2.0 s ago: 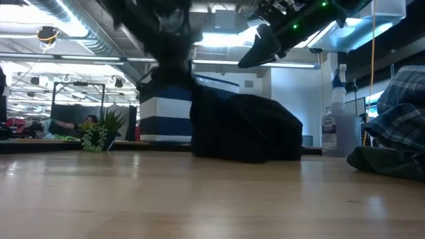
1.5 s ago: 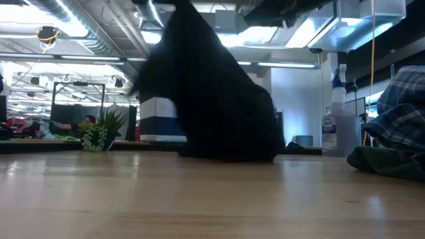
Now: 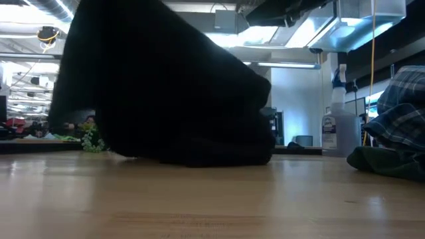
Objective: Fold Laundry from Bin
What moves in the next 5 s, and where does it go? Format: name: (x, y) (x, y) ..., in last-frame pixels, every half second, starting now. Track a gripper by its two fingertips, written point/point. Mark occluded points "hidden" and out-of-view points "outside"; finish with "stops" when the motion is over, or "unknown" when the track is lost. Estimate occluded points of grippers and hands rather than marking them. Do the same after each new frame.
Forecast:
black t-shirt: (159, 90) (139, 118) (143, 143) (143, 143) (143, 143) (143, 143) (143, 143) (143, 143) (144, 143) (159, 139) (194, 121)
robot's left gripper: outside (81, 12)/(74, 6) (124, 33)/(121, 30) (158, 67)/(158, 66) (169, 92)/(169, 92) (170, 89)/(170, 89) (169, 90)/(169, 90) (167, 89)/(167, 89) (168, 88)/(168, 88) (167, 89)/(167, 89) (176, 77)/(176, 77)
robot's right gripper: (244, 14)/(247, 19) (243, 21)/(247, 26) (235, 52)/(239, 55) (241, 100)/(246, 103) (237, 121)/(241, 124) (235, 126)/(235, 126) (226, 80)/(226, 80) (235, 131)/(236, 131) (236, 135)/(236, 135) (229, 80)/(229, 80) outside

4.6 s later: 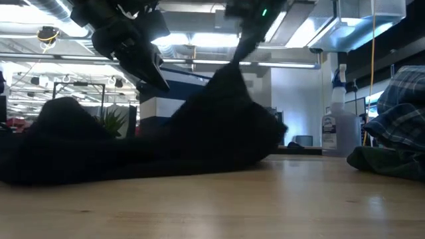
black t-shirt: (163, 138) (202, 116) (224, 97) (224, 86) (231, 87) (233, 88) (236, 91) (228, 95) (210, 98) (196, 101) (207, 105)
robot's left gripper: (167, 90)/(167, 90) (180, 64)/(180, 64) outside outside (221, 31)/(224, 27) (226, 34)/(228, 30) (224, 18)/(224, 18) outside outside outside outside
robot's right gripper: (231, 62)/(231, 62) outside outside outside outside outside outside (264, 21)/(264, 21) (246, 11)/(247, 17) (217, 26)/(220, 35) (224, 52)/(225, 56)

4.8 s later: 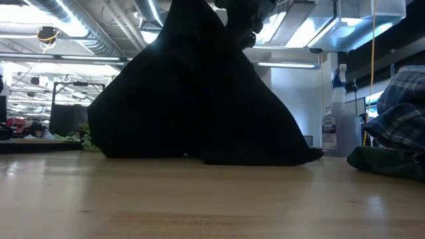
black t-shirt: (196, 101) (224, 112) (252, 123) (253, 122) (254, 121) (254, 121) (251, 117) (237, 99) (224, 75) (217, 60) (202, 54)
robot's left gripper: outside (182, 1)/(182, 1) (155, 42)/(152, 39) (122, 116)/(118, 114) (125, 132)/(123, 129) (118, 150)/(116, 147) (145, 125)/(145, 125) (162, 56)/(162, 56) (155, 8)/(155, 8) outside outside
robot's right gripper: (216, 47)/(218, 54) (238, 59)/(238, 59) (284, 50)/(284, 50) (287, 48)/(287, 48) (286, 48)/(286, 48) (286, 48)/(286, 48) (283, 50)/(283, 50) (276, 27)/(276, 27) (275, 16)/(275, 16) outside outside

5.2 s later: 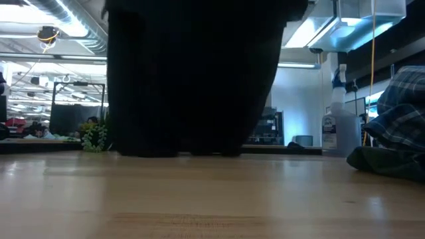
black t-shirt: (193, 53) (192, 53) (192, 52) (194, 46) (214, 49) (219, 55) (227, 56) (230, 56) (232, 57) (234, 58) (199, 72)

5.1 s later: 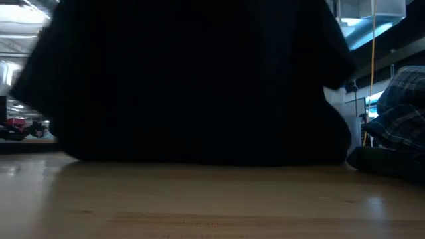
black t-shirt: (193, 74) (179, 86) (188, 106) (195, 131) (212, 157) (216, 163) (216, 163) (214, 165) (211, 167) (203, 165) (203, 165)
robot's left gripper: outside outside outside outside outside (83, 99)/(74, 100) (96, 137)/(91, 140) (104, 144)/(101, 146) (107, 139)/(107, 142) (109, 124)/(108, 126) (71, 100)/(71, 99)
robot's right gripper: outside outside outside outside outside (262, 69)/(257, 76) (254, 137)/(253, 137) (254, 156)/(254, 156) (255, 153)/(255, 152) (254, 139)/(255, 139) (245, 131)/(246, 131)

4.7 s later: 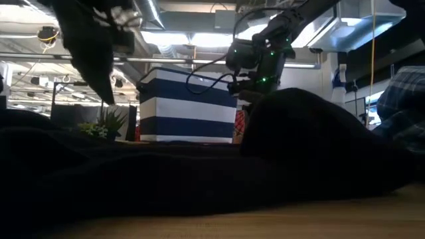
black t-shirt: (203, 165) (203, 165) (203, 165) (202, 165) (202, 165) (187, 155) (171, 142) (161, 131) (151, 129) (147, 133) (150, 137)
robot's left gripper: (111, 105)/(111, 105) (53, 94)/(53, 93) (37, 112)/(41, 106) (40, 137)/(49, 130) (57, 136)/(60, 133) (71, 96)/(71, 96) (90, 33)/(90, 33) outside outside outside outside
robot's right gripper: (249, 133)/(249, 133) (239, 129)/(239, 129) (226, 123)/(226, 123) (225, 123)/(225, 123) (220, 120)/(221, 120) (220, 120)/(221, 120) (213, 117)/(213, 117) (202, 111)/(202, 112) (172, 78)/(172, 79) (168, 73)/(168, 74) (185, 51)/(185, 51)

